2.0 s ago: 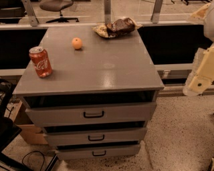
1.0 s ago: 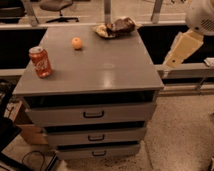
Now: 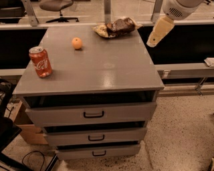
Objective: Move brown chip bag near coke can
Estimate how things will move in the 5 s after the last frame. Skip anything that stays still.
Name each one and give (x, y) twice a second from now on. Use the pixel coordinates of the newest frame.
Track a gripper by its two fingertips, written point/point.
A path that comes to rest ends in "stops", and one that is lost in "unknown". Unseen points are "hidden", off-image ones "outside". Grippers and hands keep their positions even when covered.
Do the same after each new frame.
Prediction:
robot gripper: (150, 45)/(167, 3) (140, 44)/(155, 8) (129, 43)/(143, 13) (125, 41)/(139, 13) (122, 38)/(136, 13) (116, 38)/(130, 15) (110, 37)/(123, 17) (106, 37)/(120, 17) (105, 38)/(119, 17) (107, 43)/(120, 19) (107, 44)/(119, 19)

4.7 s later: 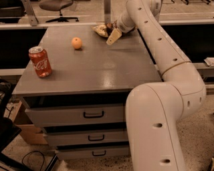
brown chip bag: (117, 28) (117, 28) (117, 28) (117, 28) (117, 28) (116, 28) (114, 28) (113, 28) (114, 28) (114, 27) (118, 19)
robot gripper: (108, 44)/(120, 19) (107, 43)/(119, 19) (105, 43)/(117, 20) (103, 43)/(115, 21) (102, 43)/(114, 21) (103, 41)/(112, 24) (105, 36)/(109, 28) (105, 34)/(107, 30) (107, 31)/(108, 28) (109, 29)/(110, 26) (114, 19)/(115, 16)

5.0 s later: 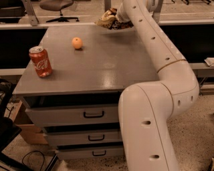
brown chip bag: (118, 19) (123, 9) (124, 4) (124, 2) (124, 0) (125, 0) (126, 0) (122, 6) (116, 18) (110, 30) (108, 40)
robot gripper: (114, 19)/(115, 16) (118, 8)/(120, 5) (119, 3)/(121, 1) (119, 1)/(121, 0) (119, 0)/(120, 0) (118, 0)/(120, 0) (118, 0)/(120, 0) (115, 3)/(117, 1) (109, 15)/(111, 12) (103, 28)/(105, 24) (102, 38)/(104, 34)

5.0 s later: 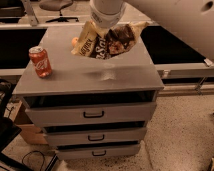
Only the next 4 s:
brown chip bag: (108, 40) (104, 47) (100, 50) (98, 52) (97, 56) (96, 57) (95, 57) stops
robot gripper: (102, 38)/(104, 34) (101, 45)/(103, 41) (98, 48)/(99, 44) (95, 50)/(96, 47) (95, 55)/(96, 51) (94, 58)/(95, 54) (93, 58)/(95, 55) stops

